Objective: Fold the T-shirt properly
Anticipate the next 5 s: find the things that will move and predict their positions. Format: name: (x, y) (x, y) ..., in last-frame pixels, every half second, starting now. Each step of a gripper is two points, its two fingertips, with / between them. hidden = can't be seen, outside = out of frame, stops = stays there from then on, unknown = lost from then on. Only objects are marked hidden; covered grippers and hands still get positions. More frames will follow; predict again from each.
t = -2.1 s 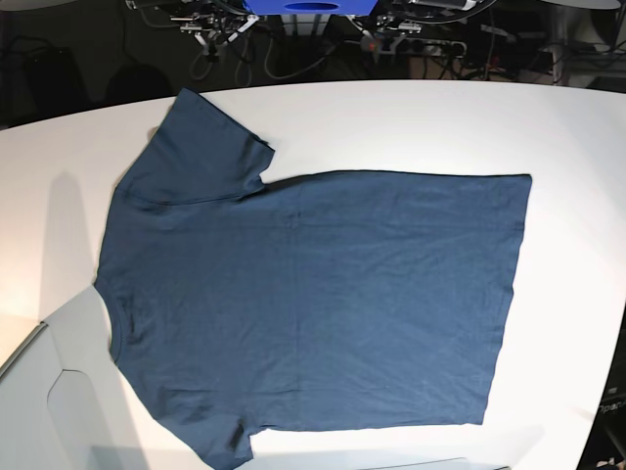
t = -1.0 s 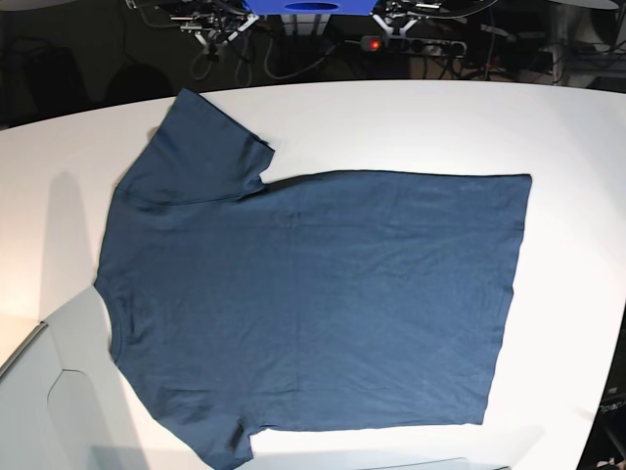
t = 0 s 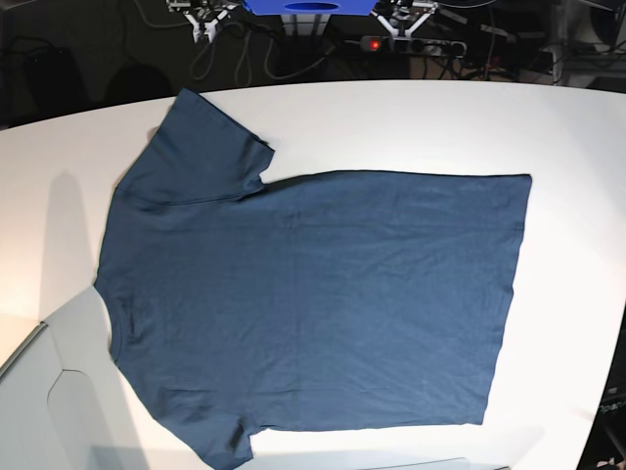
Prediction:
robot's left gripper: (395, 11)/(395, 11) outside (432, 19)/(432, 19) (471, 68)/(471, 68) (524, 108)/(504, 109) (554, 157)/(533, 164) (553, 177)/(536, 187) (540, 178)/(523, 188) (529, 182)/(529, 182) (530, 181)/(529, 182) (531, 177)/(530, 177)
robot's right gripper: (210, 6)/(209, 6) outside (187, 16)/(186, 16) (147, 76)/(145, 76) (169, 98)/(140, 107) (171, 115)/(141, 125) (171, 118)/(141, 128) (170, 121)/(141, 131) (173, 122)/(143, 131) (192, 118)/(163, 126) (191, 124)/(163, 131)

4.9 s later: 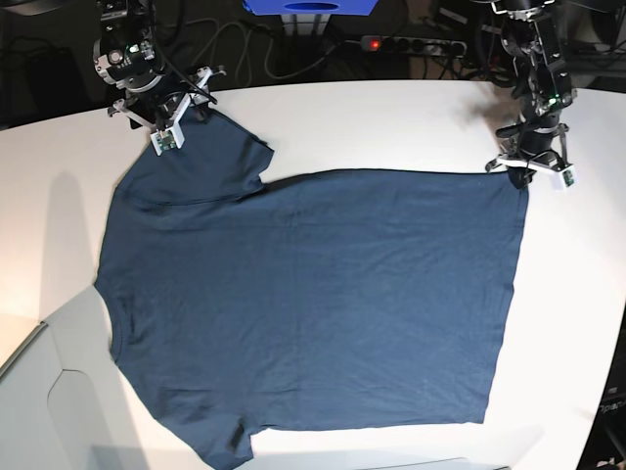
dark blue T-shirt: (298, 287) (299, 283) (300, 277) (296, 265) (297, 259) (298, 269) (301, 294) (302, 310) (302, 318) (302, 322) (302, 323)
robot's left gripper: (531, 177)/(530, 178) (530, 175)/(529, 176) (528, 160)/(527, 161) (526, 148)/(525, 149) (528, 137)/(527, 137) (537, 171)/(536, 171) (545, 222)/(545, 223) (541, 257)/(540, 257) (529, 281)/(529, 282) (524, 285)/(524, 286) (532, 319)/(531, 320)
robot's right gripper: (191, 123)/(163, 130) (174, 125)/(172, 125) (147, 129)/(146, 129) (142, 108)/(140, 108) (141, 120)/(139, 120) (134, 183)/(133, 183) (129, 253)/(127, 254) (127, 305)/(126, 305) (125, 346)/(124, 346) (129, 352)/(128, 352) (134, 359)/(132, 359)

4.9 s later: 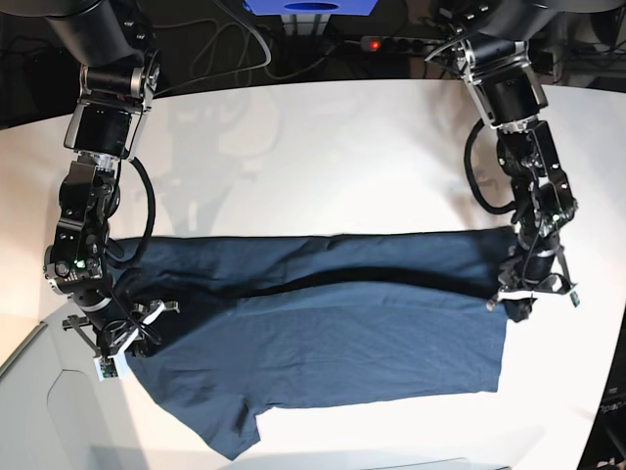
robot's left gripper: (531, 313)/(530, 313) (526, 331)/(525, 331) (532, 327)/(520, 336) (543, 282)/(522, 295) (541, 239)/(521, 252) (527, 249)/(512, 259) (520, 251)/(519, 252) (520, 247)/(519, 247) (523, 242)/(522, 243) (546, 259)/(545, 259) (546, 253)/(544, 254)
robot's right gripper: (134, 358)/(132, 358) (134, 351)/(132, 351) (140, 345)/(128, 347) (146, 333)/(113, 338) (130, 293)/(98, 298) (114, 288)/(82, 292) (95, 271)/(65, 274) (114, 261)/(87, 263) (97, 255)/(96, 255) (74, 275)/(72, 276) (72, 270)/(70, 270)

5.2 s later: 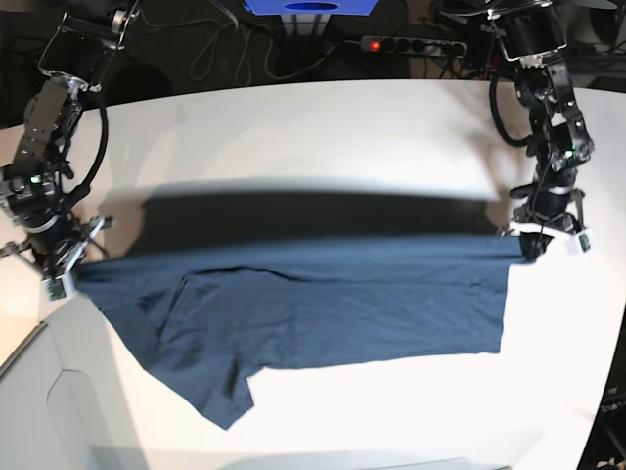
dark blue T-shirt: (292, 307) (289, 297) (295, 281) (295, 263) (293, 242) (292, 213) (291, 203) stops
robot's left gripper: (547, 258)/(546, 258) (553, 233)/(552, 234) (549, 224)/(548, 225) (547, 212)/(545, 213) (541, 167)/(539, 168) (536, 139)/(535, 139) (533, 120)/(532, 120) (534, 114)/(519, 121) (591, 163)/(573, 175) (576, 270)/(559, 282) (536, 276)/(518, 283)
robot's right gripper: (61, 285)/(59, 285) (62, 280)/(60, 280) (63, 271)/(61, 272) (68, 234)/(66, 234) (75, 182)/(73, 182) (80, 138)/(77, 138) (80, 131)/(77, 132) (91, 129)/(65, 135) (70, 166)/(37, 171) (72, 178)/(39, 182) (73, 179)/(39, 183)

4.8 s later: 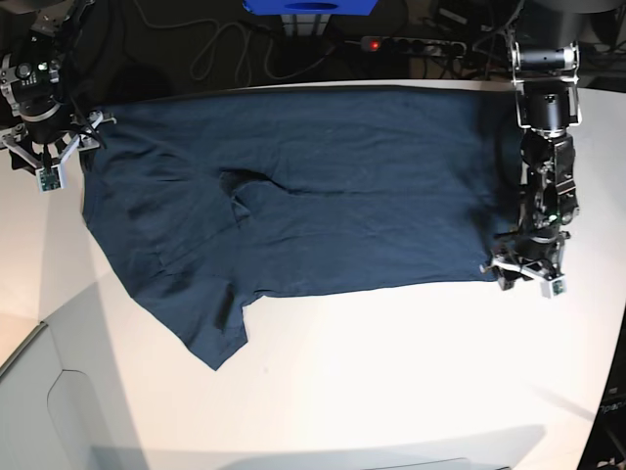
robot's left gripper: (535, 281)/(516, 288) (533, 270)/(514, 277) (538, 275)/(520, 283) (529, 278)/(523, 281) (514, 287)/(514, 287) (523, 297)/(523, 297) (522, 296)/(521, 297) (521, 296)/(521, 297) (521, 296)/(521, 296) (518, 298)/(518, 299) (535, 288)/(535, 288)
robot's right gripper: (74, 178)/(40, 183) (67, 196)/(33, 201) (63, 209)/(29, 214) (62, 215)/(28, 220) (62, 215)/(28, 220) (84, 244)/(51, 252) (139, 334)/(110, 338) (172, 327)/(146, 329) (156, 319)/(156, 319) (152, 316)/(151, 317) (114, 304)/(114, 304)

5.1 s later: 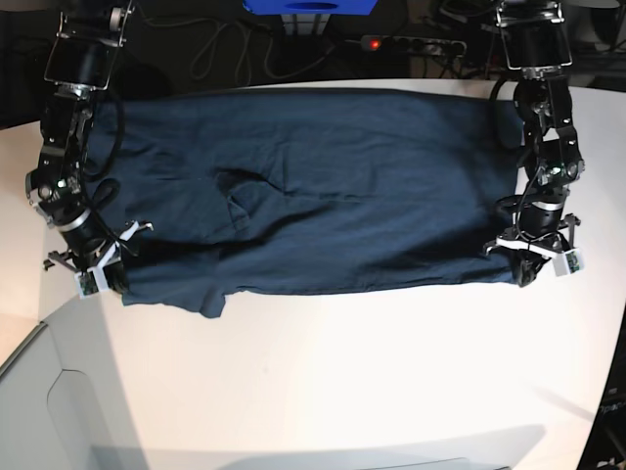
dark blue T-shirt: (297, 196) (300, 182) (299, 175) (297, 168) (296, 162) stops
robot's left gripper: (534, 284)/(533, 284) (551, 258)/(551, 258) (567, 234)/(566, 235) (569, 217)/(569, 217) (565, 208)/(565, 208) (561, 199)/(561, 199) (562, 199)/(561, 199) (557, 191)/(557, 191) (559, 195)/(559, 195) (556, 193)/(556, 194) (553, 188)/(553, 188)
robot's right gripper: (114, 295)/(113, 295) (112, 267)/(111, 268) (100, 260)/(99, 261) (110, 231)/(109, 231) (115, 199)/(114, 199) (100, 198)/(100, 198) (103, 178)/(102, 178) (104, 171)/(103, 171) (93, 165)/(92, 165) (134, 153)/(108, 162) (139, 156)/(107, 166)

